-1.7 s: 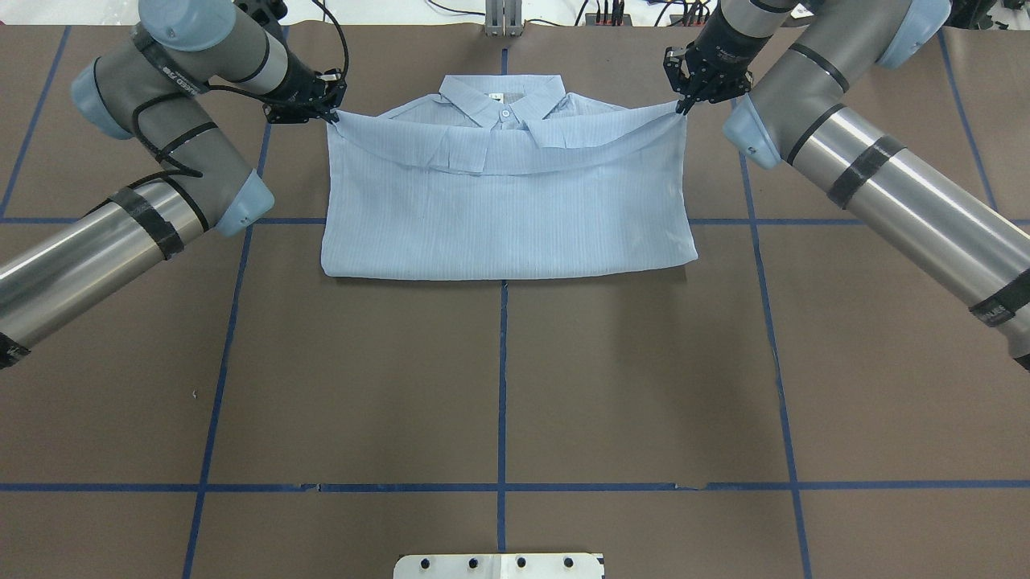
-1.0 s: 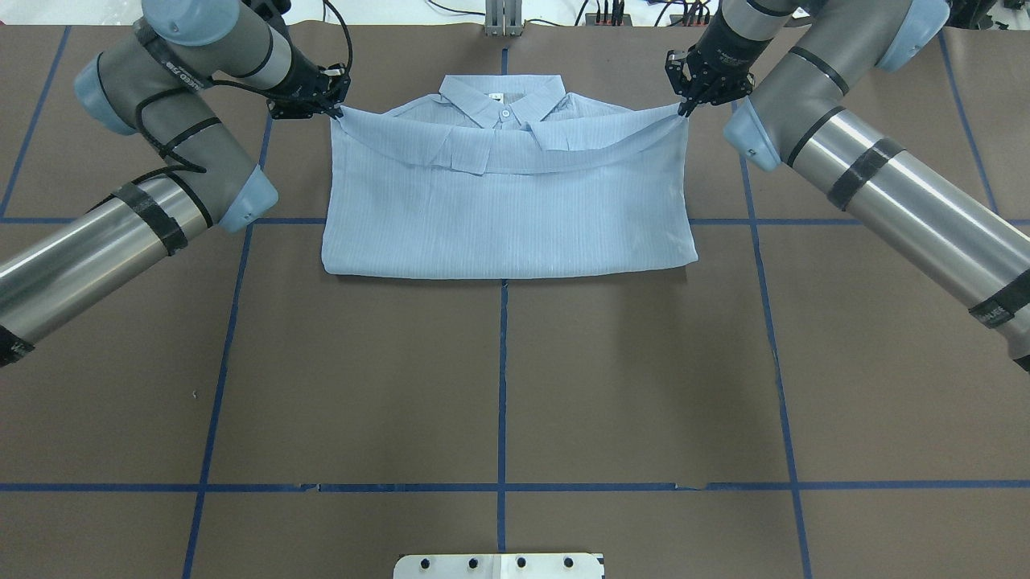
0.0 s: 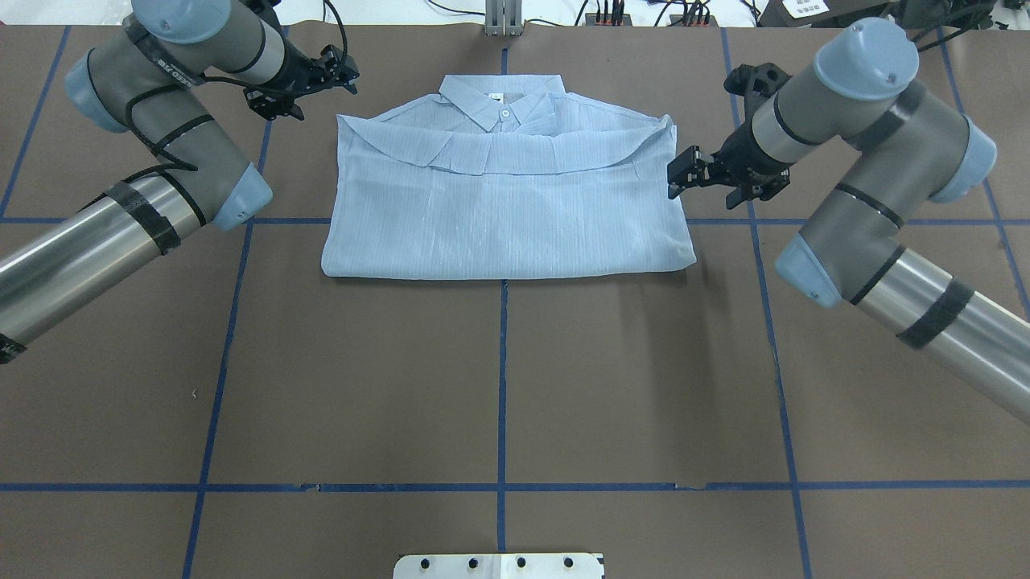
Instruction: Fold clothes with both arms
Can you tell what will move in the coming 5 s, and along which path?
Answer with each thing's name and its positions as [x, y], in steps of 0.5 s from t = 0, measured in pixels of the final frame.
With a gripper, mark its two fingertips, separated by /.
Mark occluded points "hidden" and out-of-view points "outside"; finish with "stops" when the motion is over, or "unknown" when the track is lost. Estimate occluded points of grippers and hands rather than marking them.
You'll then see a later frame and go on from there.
light blue collared shirt: [507, 188] [507, 188] [507, 188] [507, 188] [552, 218] [615, 288] [651, 378] [660, 402] stops
robot's left gripper: [304, 114]/[353, 91] [305, 112]/[354, 88] [300, 116]/[348, 93] [299, 118]/[345, 96] [301, 116]/[345, 95] [304, 114]/[347, 92] [307, 112]/[350, 87] [319, 129]/[367, 104] [383, 203]/[435, 178] [432, 302]/[485, 274] [433, 350]/[482, 326]
robot's right gripper: [671, 194]/[724, 203] [661, 255]/[714, 259] [665, 256]/[701, 258] [686, 256]/[687, 256] [731, 292]/[732, 292] [790, 424]/[790, 424] outside outside [685, 447]/[744, 439] [719, 343]/[778, 346] [724, 332]/[783, 336]

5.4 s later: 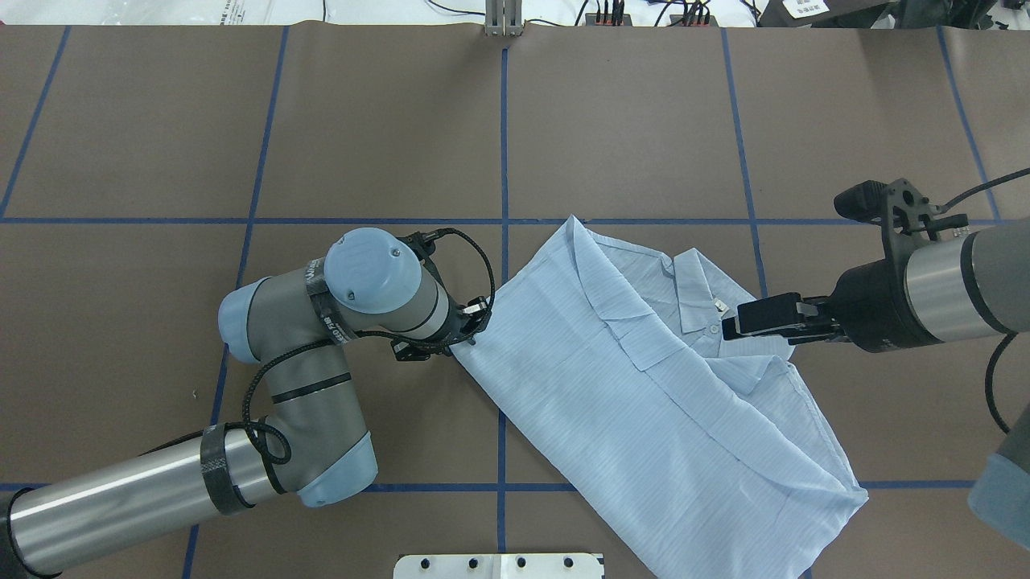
light blue collared shirt: [660, 402] [638, 391] [616, 381] [582, 347] [544, 304] [540, 292] stops
robot's left gripper: [446, 350]/[473, 337] [462, 345]/[463, 345] [430, 291]/[430, 291] [415, 201]/[416, 201] [424, 136]/[424, 136] [427, 118]/[428, 118] [412, 114]/[434, 102] [363, 132]/[413, 108] [329, 153]/[383, 129] [317, 167]/[371, 143] [317, 171]/[372, 147]
robot's right gripper: [725, 330]/[784, 335] [727, 328]/[787, 333] [730, 328]/[790, 333] [731, 328]/[790, 334] [727, 327]/[787, 332] [726, 327]/[785, 332] [713, 321]/[772, 327] [651, 326]/[710, 327] [579, 349]/[642, 342] [555, 387]/[615, 369] [563, 406]/[620, 382]

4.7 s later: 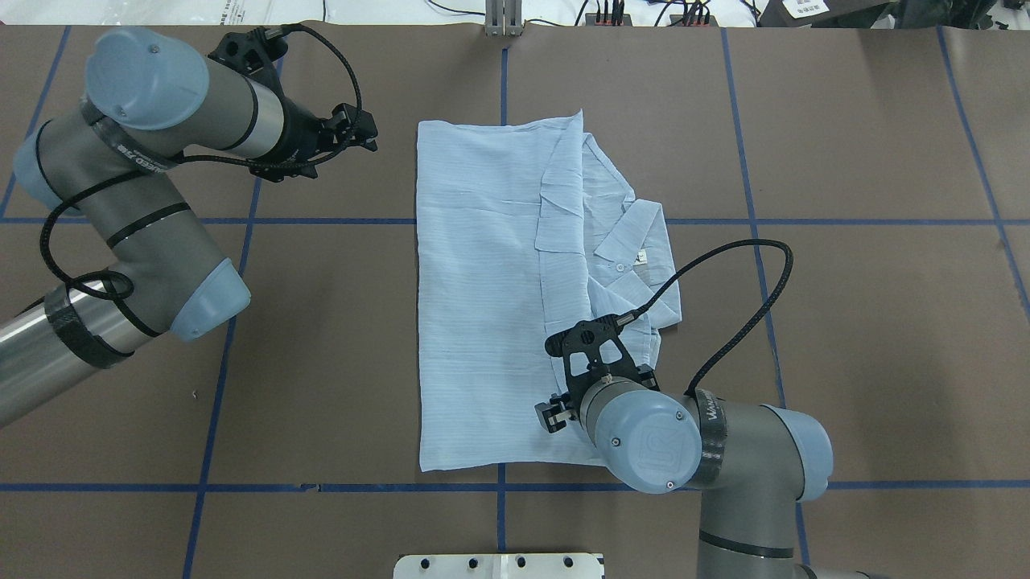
robot's left gripper: [317, 169]/[372, 145] [317, 172]/[371, 147] [318, 172]/[372, 148] [321, 172]/[375, 148] [331, 180]/[386, 156] [337, 187]/[391, 163] [336, 188]/[391, 165] [336, 189]/[390, 166] [338, 190]/[392, 167] [341, 194]/[396, 171] [348, 199]/[402, 175]
robot's right gripper: [558, 397]/[616, 376] [566, 408]/[622, 383] [570, 412]/[625, 387] [581, 405]/[635, 379] [644, 397]/[699, 371] [702, 388]/[760, 363] [612, 347]/[668, 323] [594, 338]/[647, 312] [605, 337]/[657, 311] [649, 300]/[700, 272] [681, 273]/[735, 246]

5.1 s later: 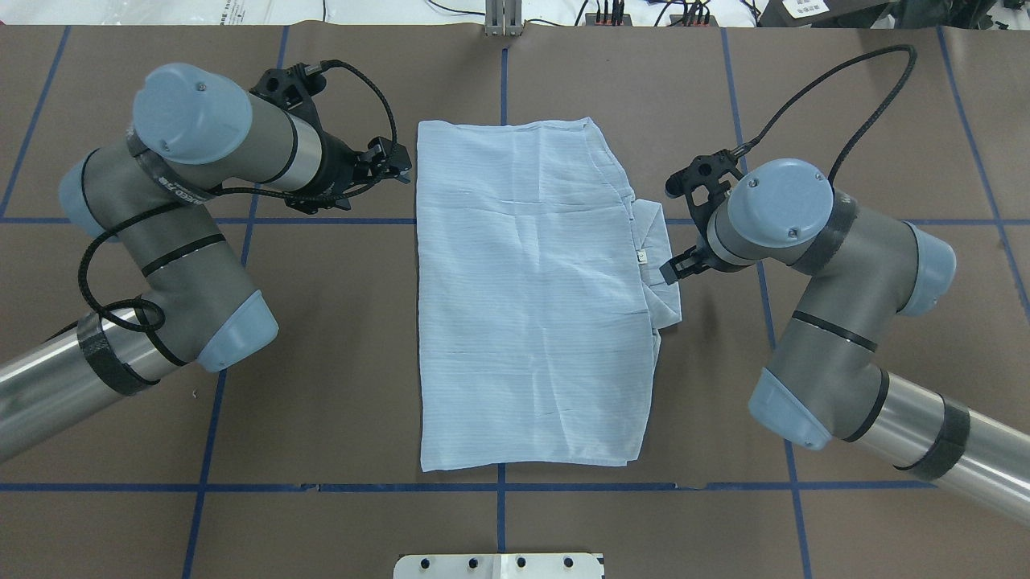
robot's left gripper: [352, 203]/[406, 179] [393, 282]/[449, 256] [405, 397]/[463, 370] [408, 455]/[466, 430] [411, 463]/[460, 443] [417, 466]/[460, 449] [424, 464]/[456, 451] [430, 458]/[450, 450] [440, 447]/[440, 447] [438, 440]/[439, 440] [437, 437]/[437, 437]
robot's right gripper: [680, 271]/[733, 244] [669, 287]/[725, 262] [668, 299]/[728, 284] [663, 307]/[725, 293] [661, 307]/[723, 292] [660, 306]/[722, 292] [661, 307]/[723, 292] [662, 307]/[724, 292] [659, 308]/[721, 295] [622, 347]/[686, 350] [590, 387]/[652, 408]

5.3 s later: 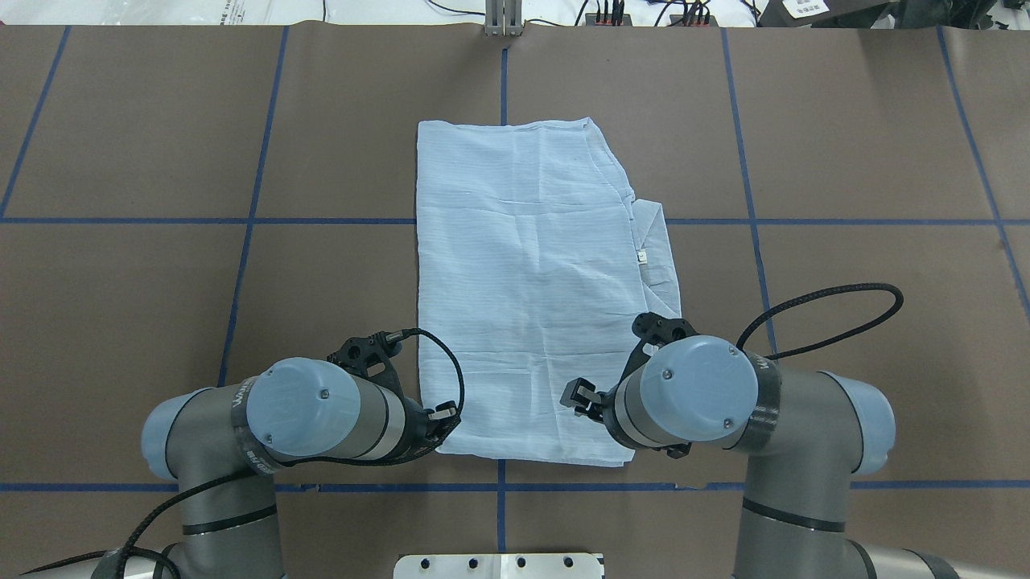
robot's right gripper: [583, 407]/[643, 434] [576, 429]/[634, 462] [578, 443]/[635, 475] [579, 449]/[636, 480] [578, 449]/[634, 480] [576, 449]/[633, 480] [572, 450]/[629, 481] [572, 450]/[629, 480] [578, 450]/[622, 473] [588, 452]/[611, 464] [590, 439]/[591, 439]

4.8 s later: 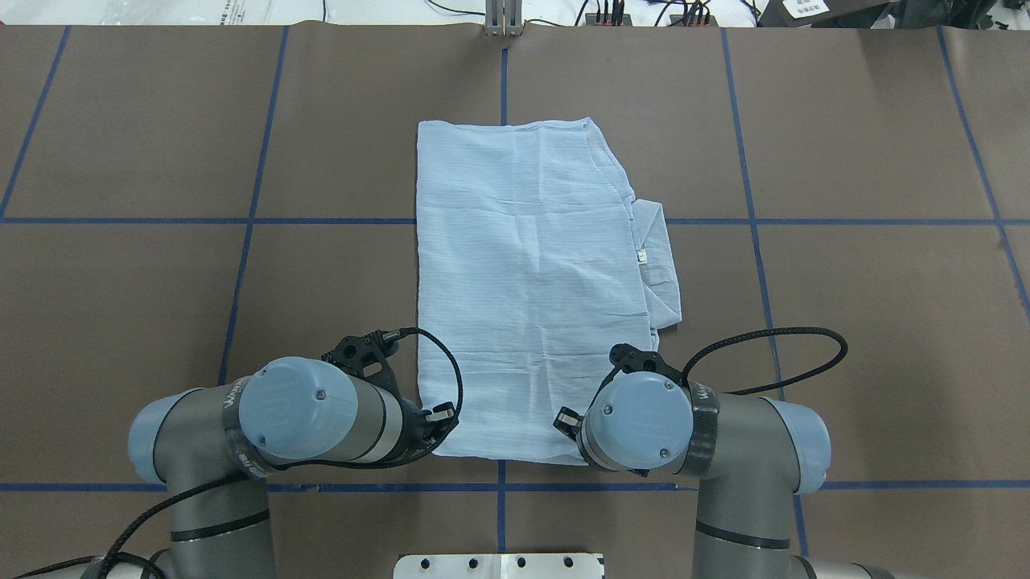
light blue collared shirt: [539, 293] [537, 291] [531, 303] [521, 351] [518, 354] [518, 321] [517, 306] [517, 294] stops
robot's left gripper: [432, 439]/[433, 438] [433, 431]/[434, 430] [430, 457]/[431, 457] [418, 494]/[419, 494] [405, 465]/[406, 465] [405, 296]/[406, 296] [412, 216]/[412, 215] [408, 205]/[409, 205] [411, 202]/[414, 201] [379, 199]/[423, 177] [307, 169]/[363, 150]
robot's right gripper: [592, 444]/[598, 448] [583, 430]/[584, 431] [572, 438]/[573, 439] [572, 481]/[572, 481] [572, 429]/[573, 429] [569, 301]/[570, 301] [557, 232]/[557, 232] [552, 207]/[553, 207] [553, 201]/[555, 201] [538, 185]/[580, 198] [586, 152]/[645, 163]

